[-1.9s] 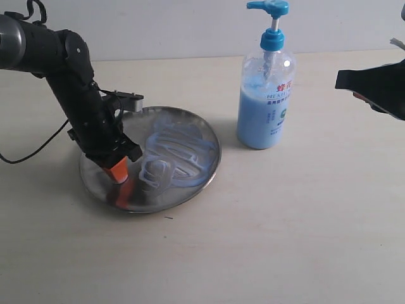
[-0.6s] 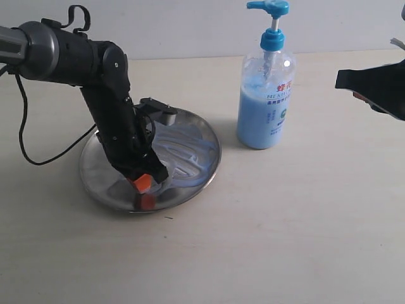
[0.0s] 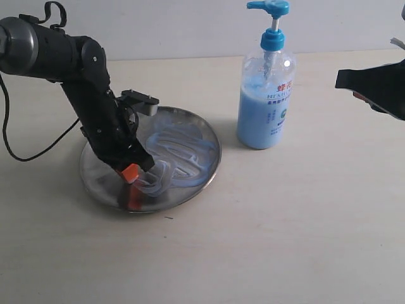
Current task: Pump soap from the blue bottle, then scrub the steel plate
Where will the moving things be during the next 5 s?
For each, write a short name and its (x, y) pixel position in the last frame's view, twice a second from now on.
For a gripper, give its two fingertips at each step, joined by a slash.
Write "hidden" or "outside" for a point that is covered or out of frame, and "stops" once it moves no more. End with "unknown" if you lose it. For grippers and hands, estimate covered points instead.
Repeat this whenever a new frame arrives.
left gripper: (130, 182)/(134, 180) (135, 147)/(139, 144) (125, 148)/(128, 145) (122, 131)/(125, 126) (118, 114)/(121, 108) (116, 102)/(118, 95) (115, 99)/(117, 91) (87, 70)/(89, 61) (60, 41)/(62, 30) outside outside

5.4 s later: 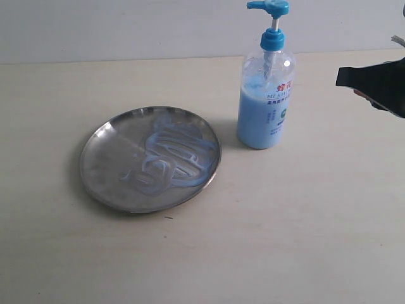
right gripper: (354, 91)/(354, 86) (354, 91)/(354, 86) (354, 91)/(354, 86) (354, 91)/(354, 86) (354, 91)/(354, 86) (354, 91)/(354, 86) (364, 87)/(364, 82) outside outside outside outside

